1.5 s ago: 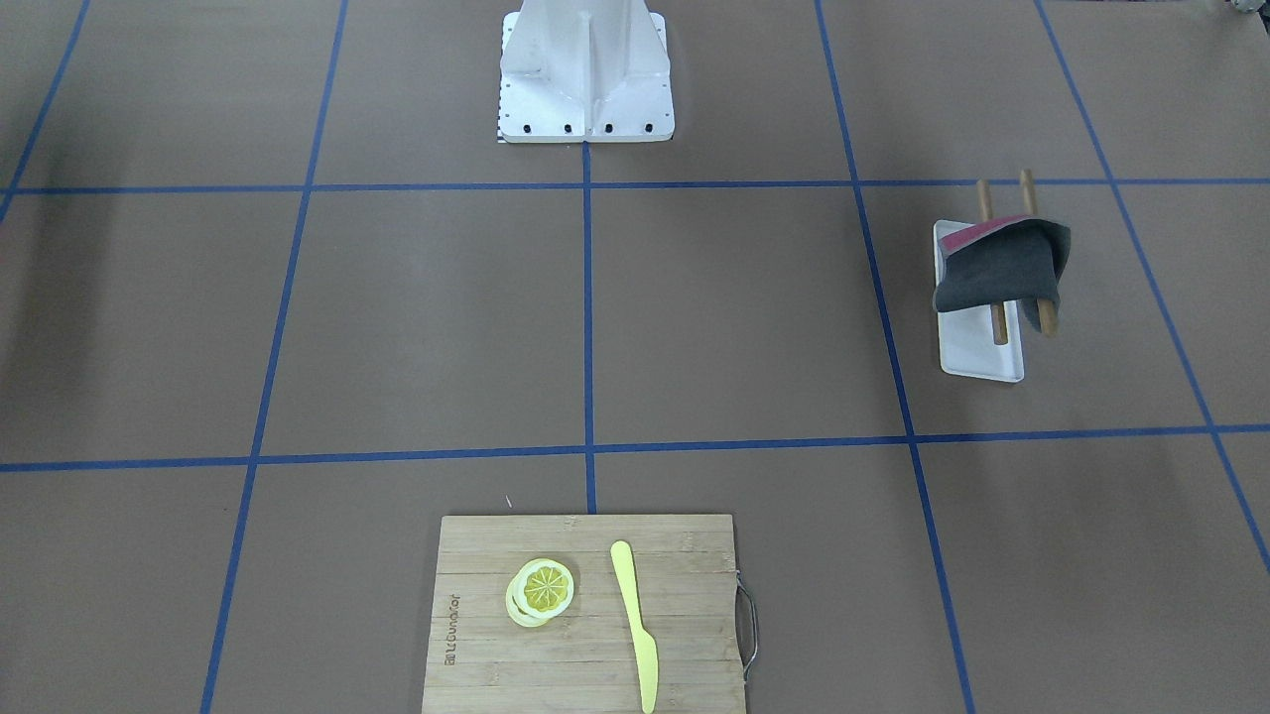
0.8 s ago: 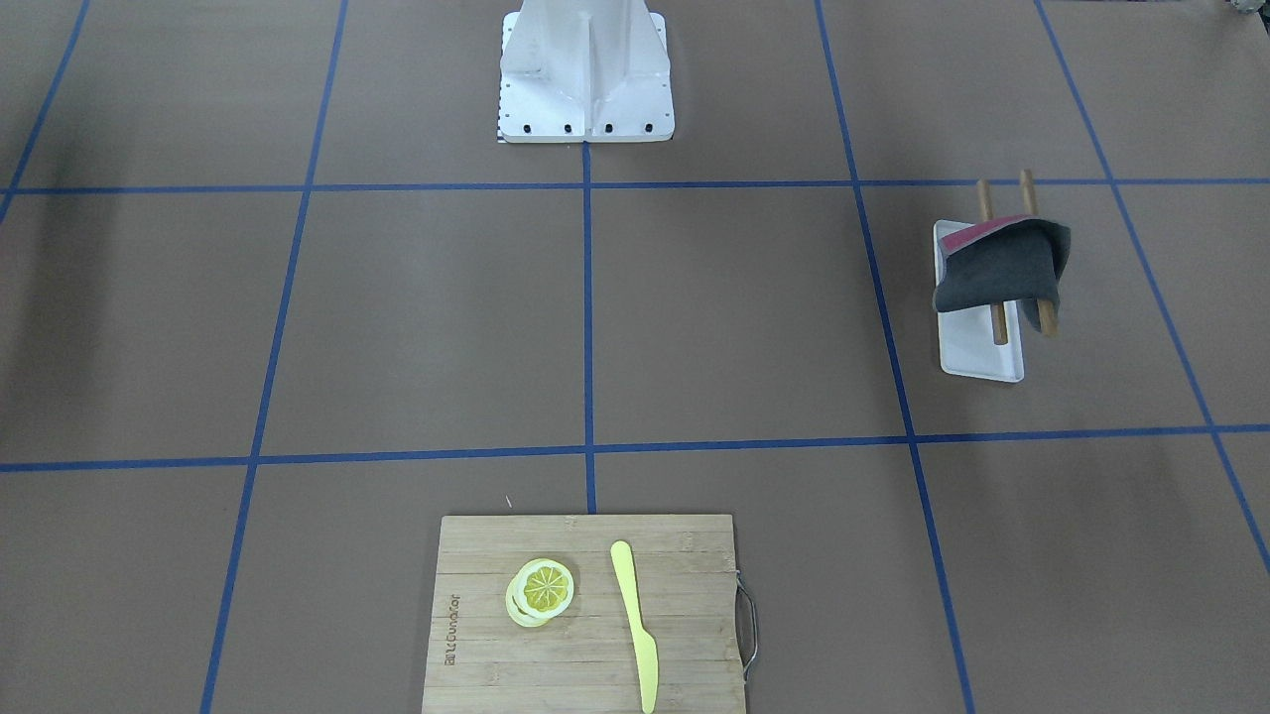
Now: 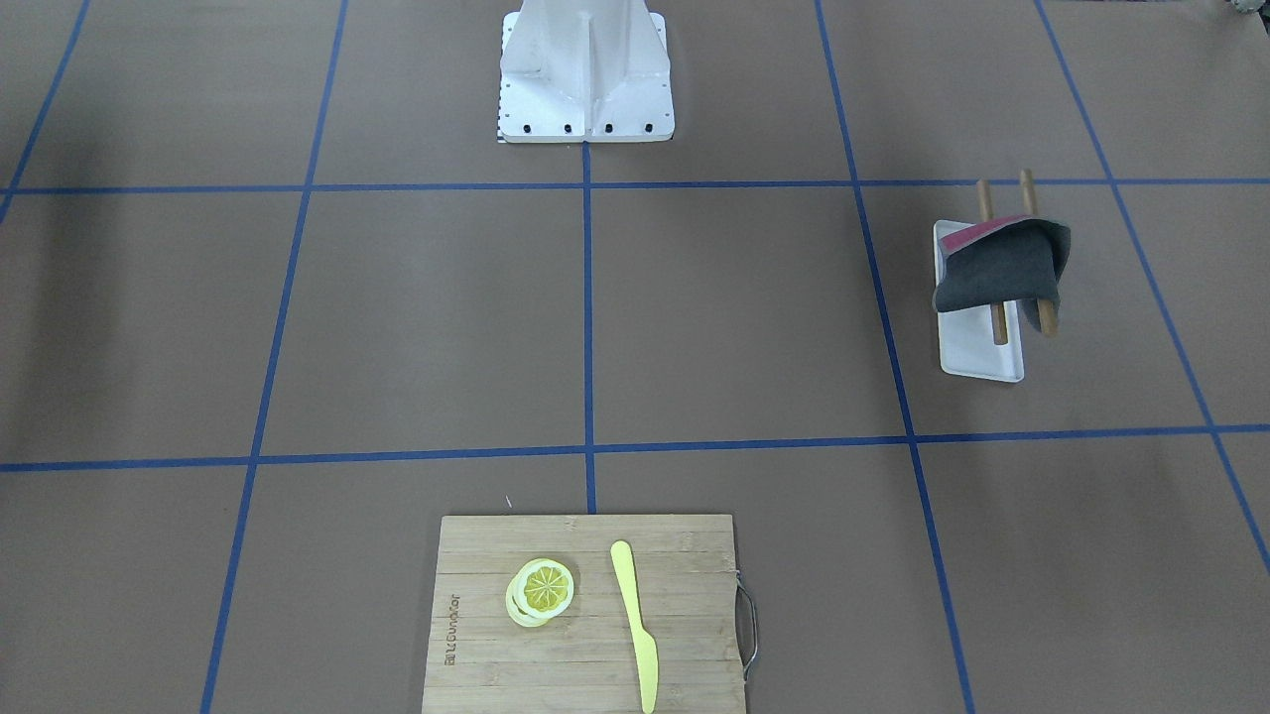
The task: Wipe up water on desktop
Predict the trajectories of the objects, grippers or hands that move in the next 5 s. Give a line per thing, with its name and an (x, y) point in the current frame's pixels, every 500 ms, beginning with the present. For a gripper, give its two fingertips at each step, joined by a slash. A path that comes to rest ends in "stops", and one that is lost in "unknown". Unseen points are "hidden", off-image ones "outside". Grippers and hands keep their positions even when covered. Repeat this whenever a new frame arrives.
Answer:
robot's left gripper: outside outside outside outside (1226, 327)/(1153, 306) (1115, 316)/(1058, 295) (1077, 301)/(1038, 285) (1071, 286)/(1047, 276) (1070, 287)/(1046, 278) (1063, 286)/(1043, 278) (1056, 280)/(1054, 279)

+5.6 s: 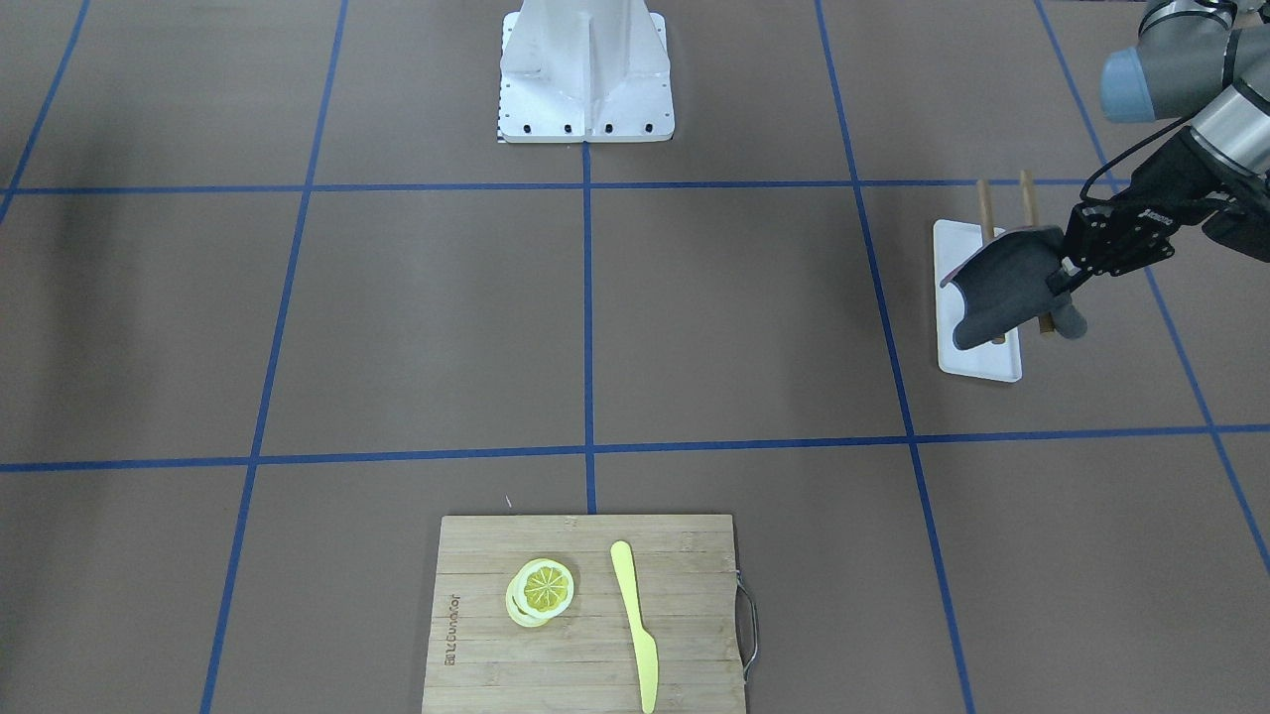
grey and pink cloth: (1012, 286) (941, 297) (869, 309) (798, 320) (797, 329) (788, 335) (754, 320) (709, 296) (674, 270) (652, 248) (629, 226)
robot's left gripper: (1064, 287)/(1062, 286) (1024, 318)/(1023, 318) (913, 319)/(912, 319) (850, 313)/(849, 314) (853, 319)/(852, 319) (852, 330)/(851, 330) (815, 323)/(814, 323) (770, 296)/(770, 296) (706, 260)/(705, 261) (682, 234)/(681, 235) (673, 225)/(672, 225)
robot's right gripper: outside (36, 287)/outside (198, 291)/(109, 354) (313, 283)/(236, 347) (368, 279)/(297, 340) (405, 276)/(339, 335) (506, 255)/(446, 310) (596, 213)/(542, 263) (619, 202)/(568, 248) (610, 218)/(570, 254) (602, 230)/(575, 253)

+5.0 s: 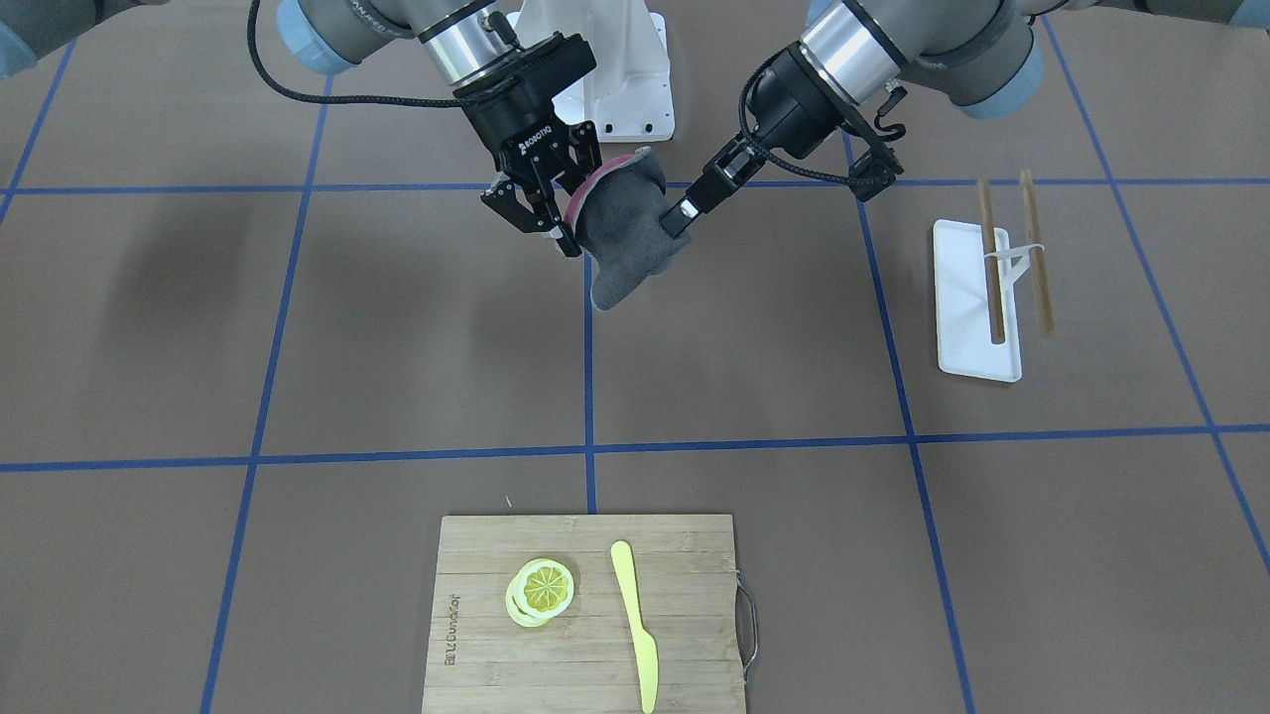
grey and pink cloth: (627, 224) (623, 223) (615, 227) (510, 315) (418, 361) (325, 407) (244, 397) (168, 387) (110, 382) (113, 371) (252, 347)
robot's left gripper: (672, 224)/(671, 225) (666, 215)/(666, 216) (675, 216)/(666, 221) (735, 219)/(700, 225) (880, 257)/(829, 253) (1076, 291)/(1007, 278) outside/(1221, 267) outside outside stops
robot's right gripper: (602, 231)/(576, 253) (588, 244)/(584, 247) (572, 258)/(570, 259) (529, 293)/(527, 295) (417, 357)/(414, 359) (286, 391)/(283, 393) (199, 386)/(196, 387) (87, 355)/(84, 356) outside outside (240, 367)/(237, 367)

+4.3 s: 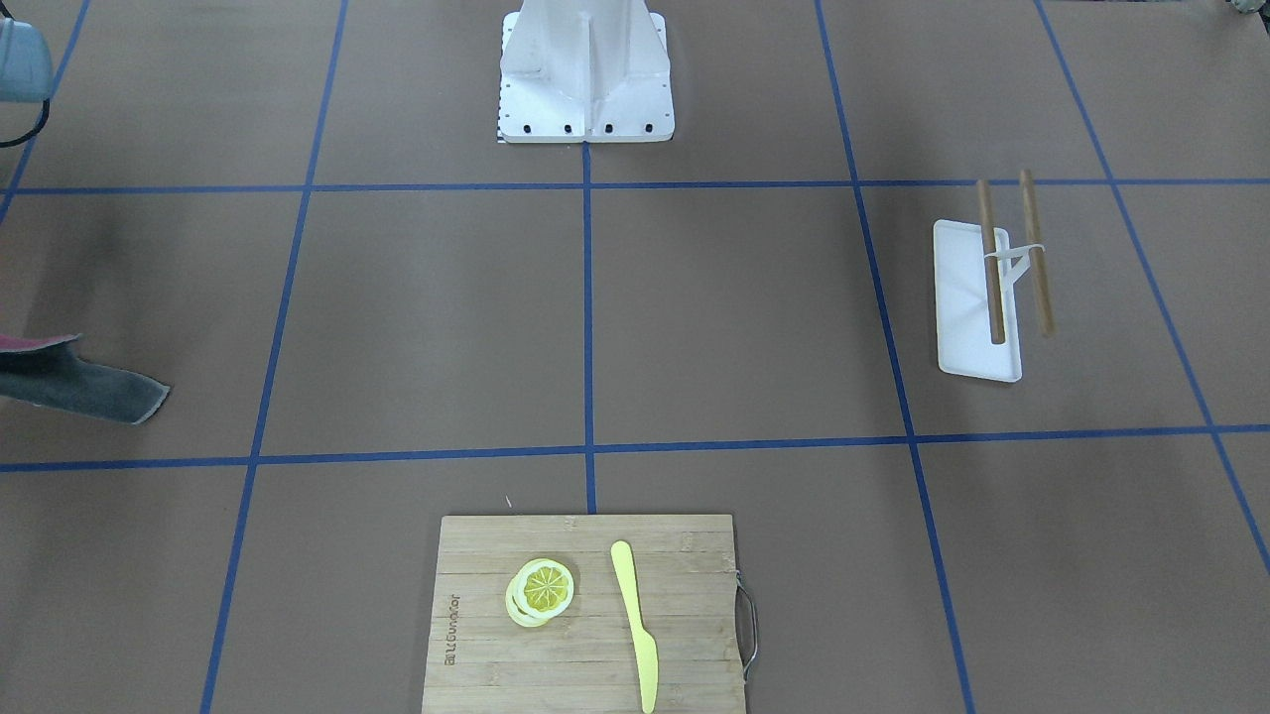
grey and pink cloth: (69, 379) (209, 354) (348, 330) (367, 311) (236, 306) (73, 315) hidden hidden hidden hidden hidden
robot's right gripper: outside (133, 379)/(130, 379) (414, 314)/(412, 315) (342, 279)/(339, 279) (114, 274)/(111, 274) outside outside outside outside outside outside

